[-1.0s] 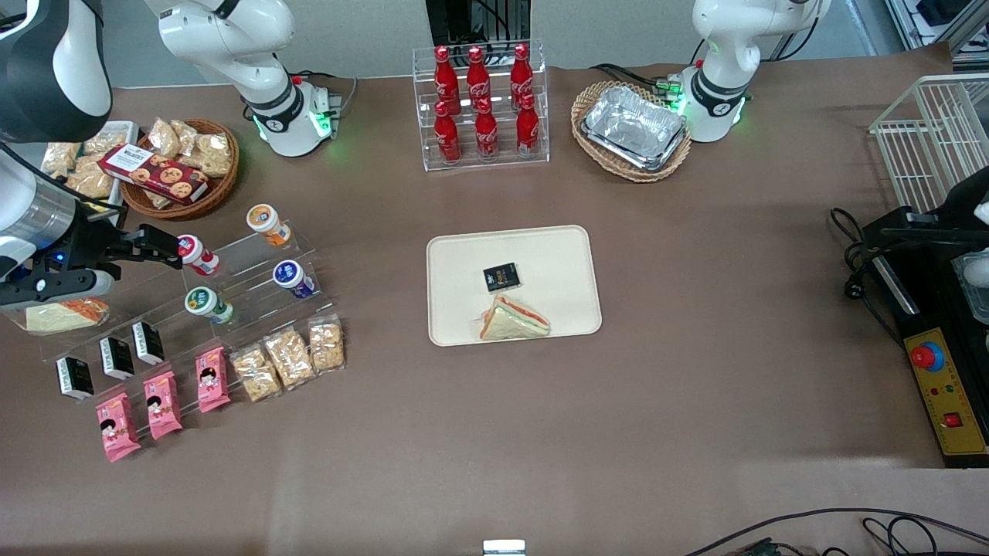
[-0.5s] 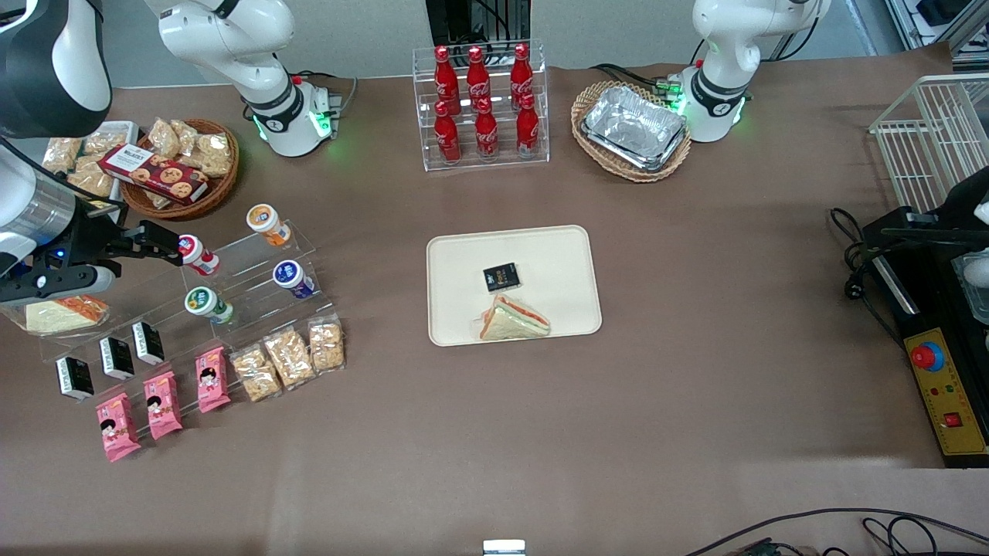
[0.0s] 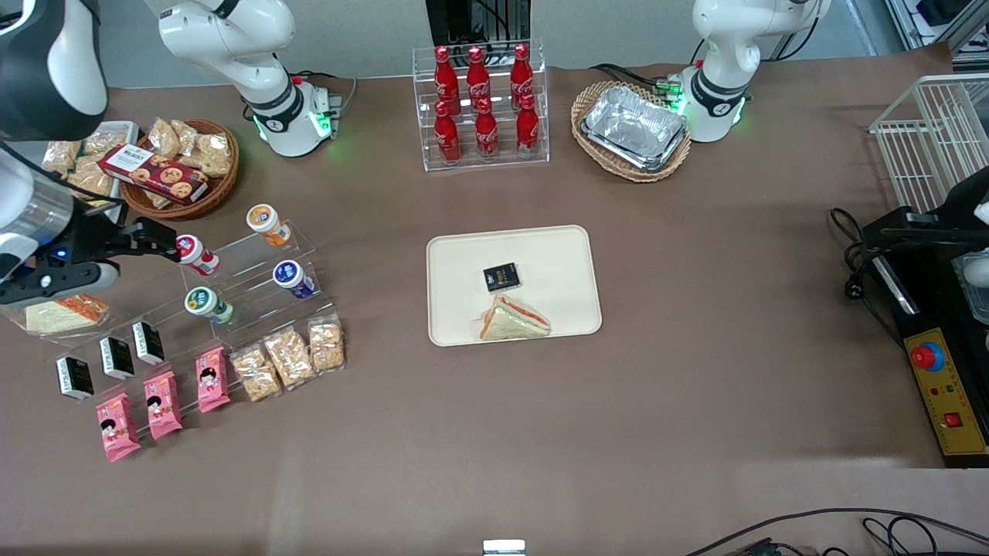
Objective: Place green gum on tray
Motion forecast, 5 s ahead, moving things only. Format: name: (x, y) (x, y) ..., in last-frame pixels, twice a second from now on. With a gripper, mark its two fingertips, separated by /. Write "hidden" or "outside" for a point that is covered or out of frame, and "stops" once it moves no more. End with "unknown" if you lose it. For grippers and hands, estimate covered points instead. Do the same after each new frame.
green gum bottle: (209, 304) (209, 304) (209, 304) (209, 304) (209, 304) (209, 304) (200, 304) (176, 303) (177, 276) (251, 235) (346, 210)
gripper: (123, 271)/(178, 257) (63, 271)/(119, 255) (94, 290)/(146, 274) (149, 307)/(194, 294) (171, 305)/(214, 292) (181, 304)/(223, 292) (192, 307)/(218, 300) (175, 315)/(203, 307) (127, 274)/(158, 263) (220, 229)/(255, 224) (334, 189)/(367, 189)

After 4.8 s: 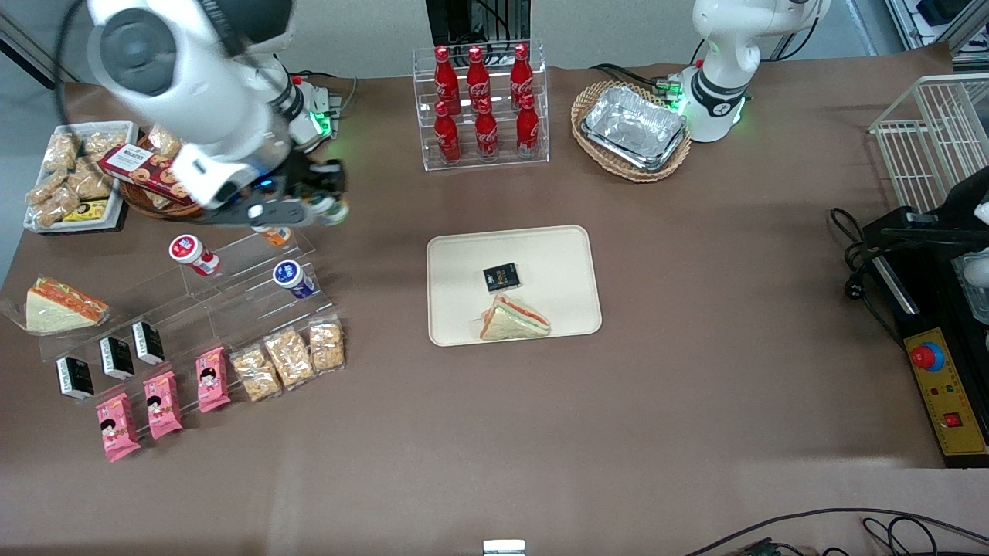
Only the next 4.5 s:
green gum bottle: (324, 208) (387, 214) (424, 227) (438, 242) (445, 250) (449, 257) stops
gripper: (304, 196)/(338, 195) (379, 198)/(409, 199) (410, 219)/(436, 221) (427, 230)/(451, 232) (432, 244)/(455, 247) (439, 250)/(462, 253) (437, 254)/(468, 260) (421, 247)/(460, 255) (298, 242)/(348, 244) (140, 261)/(192, 258)

